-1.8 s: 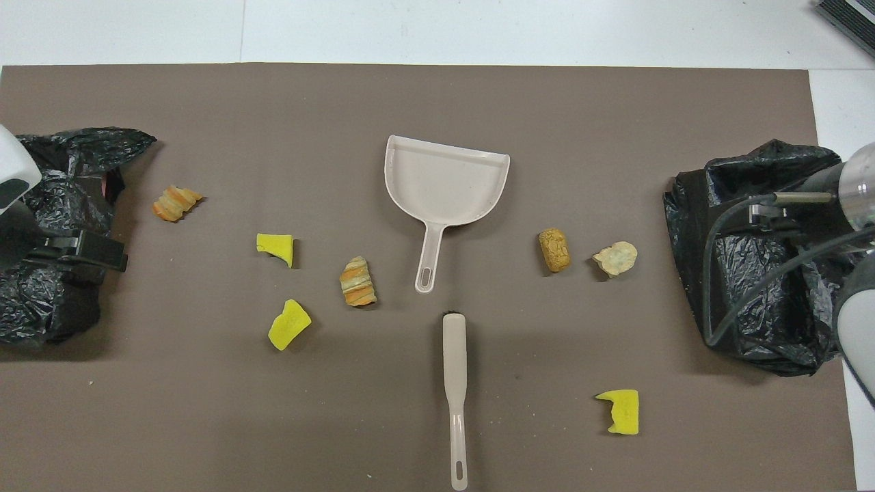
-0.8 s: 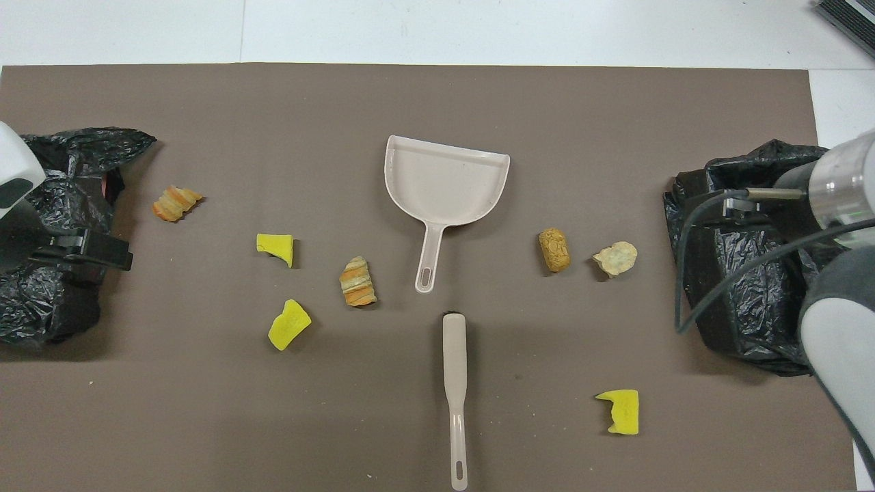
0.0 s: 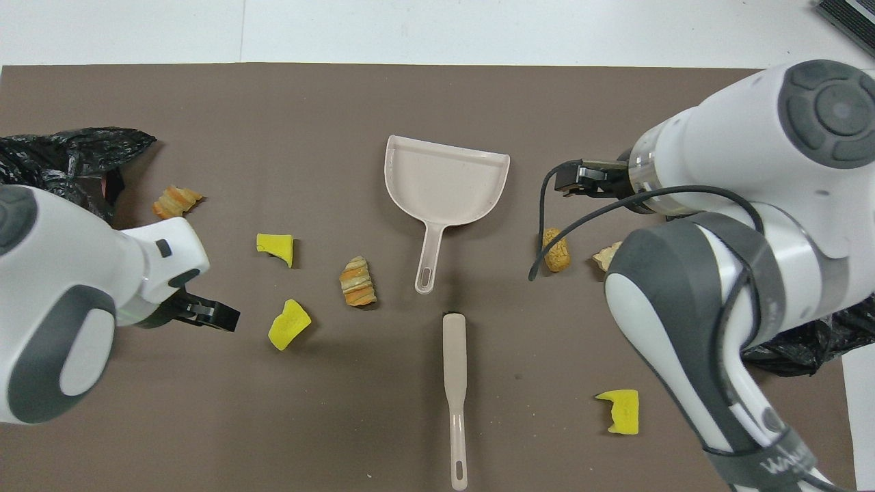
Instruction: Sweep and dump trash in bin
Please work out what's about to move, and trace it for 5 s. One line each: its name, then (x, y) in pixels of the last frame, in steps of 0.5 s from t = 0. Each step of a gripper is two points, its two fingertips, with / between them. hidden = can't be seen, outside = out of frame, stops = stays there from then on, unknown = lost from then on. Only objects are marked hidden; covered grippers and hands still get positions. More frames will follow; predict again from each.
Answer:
beige dustpan: (444, 197) (444, 197) (444, 197) (444, 197) (444, 197) (433, 198) (429, 174) (451, 184) (475, 211) (478, 236) (459, 250)
beige hand brush: (455, 396) (455, 396) (455, 396) (455, 396) (455, 396) (465, 394) (417, 385) (328, 323) (229, 274) (164, 249) (141, 233)
striped croissant piece: (357, 283) (357, 283) (357, 283) (357, 283) (357, 283) (357, 283) (357, 283) (340, 271) (332, 267) stops
robot's left gripper: (271, 338)/(217, 321) (367, 383)/(315, 367) (450, 423)/(397, 411) (484, 437)/(433, 425) (483, 438)/(441, 429) (465, 435)/(450, 432) (410, 414)/(394, 414) (344, 358)/(329, 362) (236, 306)/(219, 308) (140, 274)/(124, 273) (111, 245)/(96, 242)
robot's right gripper: (585, 191)/(524, 179) (496, 197)/(440, 187) (457, 220)/(406, 215) (458, 239)/(408, 232) (445, 250)/(417, 245) (433, 250)/(416, 248) (466, 225)/(448, 230) (517, 220)/(503, 232) (553, 225)/(548, 242) (535, 236)/(534, 254) (512, 251)/(511, 268)

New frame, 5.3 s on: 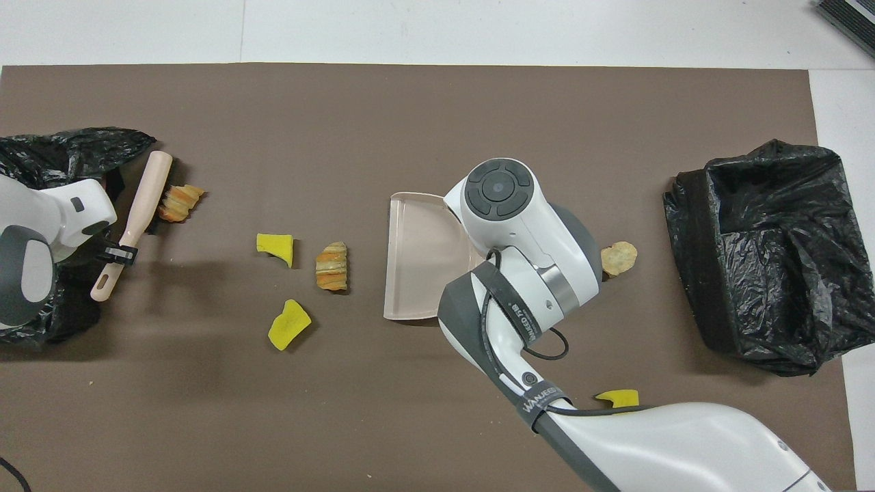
beige hand brush: (134, 223) (170, 236) (254, 254) (340, 271) (385, 282) (342, 301) (267, 343) (269, 378) (337, 346) (384, 320) (422, 313)
small croissant piece: (180, 202) (213, 209) (294, 222) (376, 235) (418, 238) (417, 238) (417, 238) (418, 236) (418, 236) (428, 236) (442, 235)
striped croissant piece: (332, 267) (332, 267) (349, 280) (374, 289) (404, 285) (399, 291) (399, 291) (399, 290) (402, 288) (430, 276) (456, 265)
yellow sponge scrap: (276, 247) (276, 247) (313, 261) (360, 271) (401, 274) (367, 304) (365, 307) (365, 307) (369, 304) (404, 287) (438, 278)
yellow and green sponge scrap: (288, 324) (288, 324) (288, 324) (288, 324) hidden hidden (288, 324) (294, 319) (335, 281) (388, 259) (430, 254)
robot's left gripper: (134, 259)/(120, 256) (206, 283)/(191, 280) (305, 299)/(290, 297) (394, 320)/(379, 320) (390, 325)/(375, 327) (309, 343)/(294, 348) (277, 401)/(261, 409) (307, 406)/(293, 414) (366, 373)/(353, 381) (419, 345)/(405, 349) (443, 352)/(428, 354)

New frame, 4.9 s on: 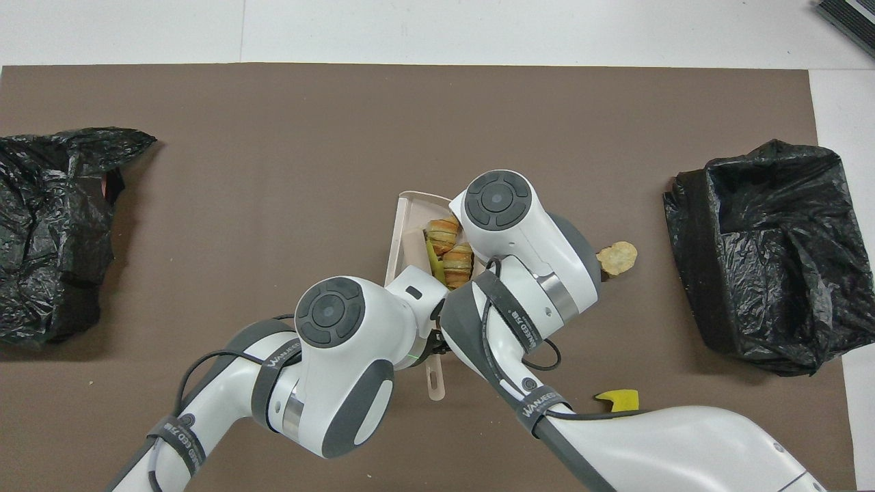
beige dustpan: (447, 258) (447, 258) (453, 253) (457, 249) (463, 257) (466, 259) (478, 253) (516, 229) (615, 209) (721, 225) (842, 245)
beige hand brush: (425, 313) (405, 314) (357, 306) (350, 298) (371, 297) (387, 293) (394, 306) (375, 365) (401, 412) stops
small croissant piece: (442, 235) (442, 235) (446, 228) (450, 225) (453, 233) (454, 235) (467, 229) (508, 205) (605, 186) (713, 200) (834, 216)
striped croissant piece: (457, 265) (455, 267) (459, 261) (464, 257) (469, 264) (472, 266) (484, 262) (524, 242) (624, 225) (734, 239) (858, 255)
yellow sponge scrap: (439, 277) (432, 284) (420, 283) (424, 280) (436, 293) (439, 294) (452, 289) (489, 269) (591, 258) (699, 273) (822, 291)
yellow and green sponge scrap: (432, 254) (417, 251) (390, 249) (379, 244) (395, 247) (412, 249) (434, 242) (467, 214) (561, 195) (667, 212) (784, 232)
robot's left gripper: (447, 349)/(433, 351) (389, 343)/(374, 347) (358, 334)/(344, 337) (365, 332)/(350, 334) (416, 336)/(400, 337) (420, 328)/(404, 330) (380, 369)/(364, 370) (402, 438)/(386, 441) (412, 448)/(394, 451) (398, 389)/(347, 407) (325, 317)/(272, 331)
robot's right gripper: (509, 259)/(507, 276) (511, 258)/(508, 274) (520, 250)/(517, 267) (520, 251)/(519, 268) (527, 250)/(527, 267) (527, 251)/(527, 268) (544, 244)/(543, 261) (642, 216)/(641, 235) (783, 214)/(783, 233) outside outside

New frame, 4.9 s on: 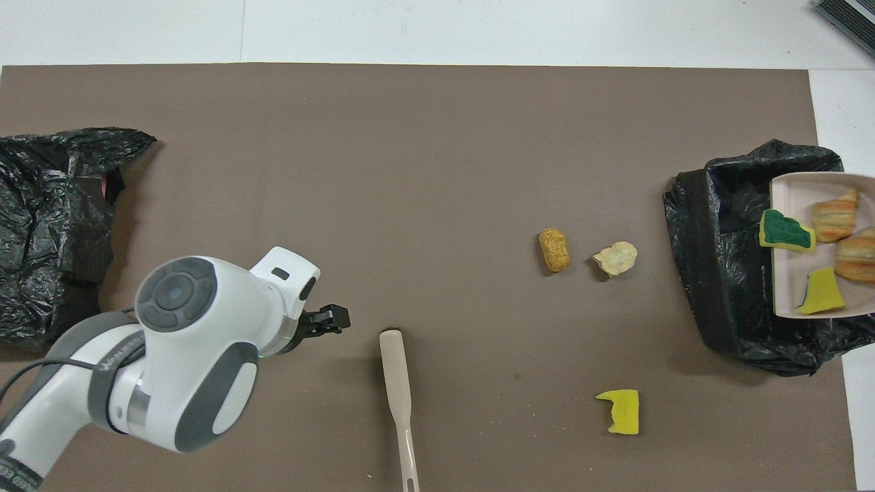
beige dustpan: (841, 245) (848, 245) (829, 225) (815, 213) (775, 211) (714, 194) (631, 170) (518, 157) (428, 155) (396, 182) (379, 201)
small croissant piece: (835, 216) (823, 216) (760, 224) (756, 215) hidden hidden hidden hidden (756, 213) stops
striped croissant piece: (859, 256) (852, 254) (767, 271) (742, 271) hidden hidden hidden hidden (742, 271) stops
yellow sponge scrap: (822, 291) (827, 291) (767, 310) (760, 310) hidden hidden hidden hidden (782, 313) stops
yellow and green sponge scrap: (786, 231) (770, 235) (742, 232) (738, 204) hidden hidden hidden hidden (736, 202) stops
robot's left gripper: (337, 326)/(284, 341) (237, 283)/(184, 286) (159, 253)/(102, 252) (105, 242)/(38, 244) (92, 253)/(21, 258) (91, 258)/(18, 261) (104, 266)/(31, 266) (97, 266)/(24, 267) stops
robot's right gripper: outside outside outside outside outside (772, 210)/(760, 231) (653, 203)/(633, 215) (520, 189)/(500, 194) (424, 219)/(406, 221) (391, 249)/(374, 251) (400, 251)/(370, 253)

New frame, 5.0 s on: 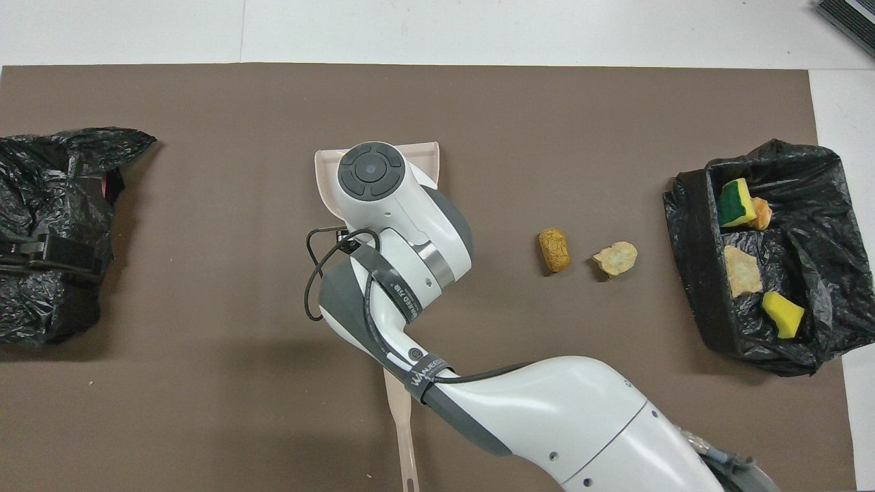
beige dustpan: (379, 201) (379, 201) (379, 201) (379, 201) (379, 201) (379, 201) (379, 201) (379, 201) (373, 187) (360, 170) (351, 183)
beige hand brush: (401, 411) (401, 411) (401, 411) hidden (401, 411) (401, 411) (402, 410) (457, 394) (548, 359) (639, 302) (651, 290)
robot's left gripper: (93, 265)/(20, 267) (93, 265)/(20, 267) (93, 265)/(20, 267) (96, 266)/(24, 267) (185, 237)/(113, 236) (297, 209)/(234, 211) (392, 230)/(339, 235) (411, 256)/(365, 260) (390, 250)/(373, 252) (341, 239)/(325, 234) (294, 238)/(282, 226)
robot's right gripper: (400, 251)/(370, 253) (414, 230)/(361, 231) (433, 254)/(373, 256) (423, 365)/(362, 372) (428, 455)/(373, 464) (430, 472)/(383, 479) (412, 476)/(397, 477) (450, 469)/(434, 469) (556, 433)/(539, 431) (656, 367)/(638, 367) (676, 340)/(660, 341)

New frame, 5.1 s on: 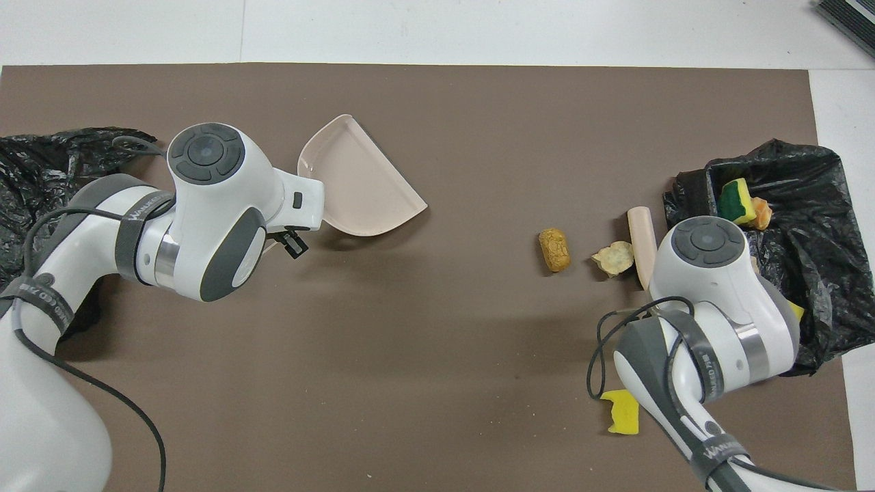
beige dustpan: (350, 186) (366, 219) (390, 260) (403, 290) (401, 288) (387, 287) (381, 298) (382, 298) (384, 299) (386, 299) (397, 303)
beige hand brush: (651, 290) (594, 289) (527, 281) (451, 280) (443, 310) (511, 340) (587, 392) (639, 441) (646, 454) (626, 435) (599, 398)
golden brown nugget: (554, 249) (535, 245) (491, 237) (428, 236) (409, 245) (395, 241) (395, 253) (395, 253) (397, 255) (399, 254) (406, 257)
pale pastry piece: (615, 257) (563, 266) (503, 265) (437, 269) (413, 277) (396, 273) (392, 287) (393, 287) (395, 288) (396, 287) (406, 289)
hook-shaped yellow sponge scrap: (621, 410) (621, 410) (621, 410) (621, 410) (621, 410) hidden hidden (621, 410) (621, 410) (602, 389) (578, 364)
robot's left gripper: (292, 238)/(281, 225) (285, 253)/(279, 237) (312, 294)/(310, 278) (329, 311)/(327, 294) (327, 310)/(324, 293) (306, 300)/(306, 284) (299, 301)/(300, 285) (299, 301)/(300, 285) (301, 302)/(302, 286) (303, 305)/(304, 288) (318, 316)/(317, 299)
robot's right gripper: (671, 340)/(656, 341) (601, 344)/(586, 344) (536, 337)/(522, 334) (446, 340)/(433, 337) (450, 375)/(435, 374) (519, 413)/(502, 412) (585, 463)/(568, 458) outside outside outside (596, 461)/(582, 456)

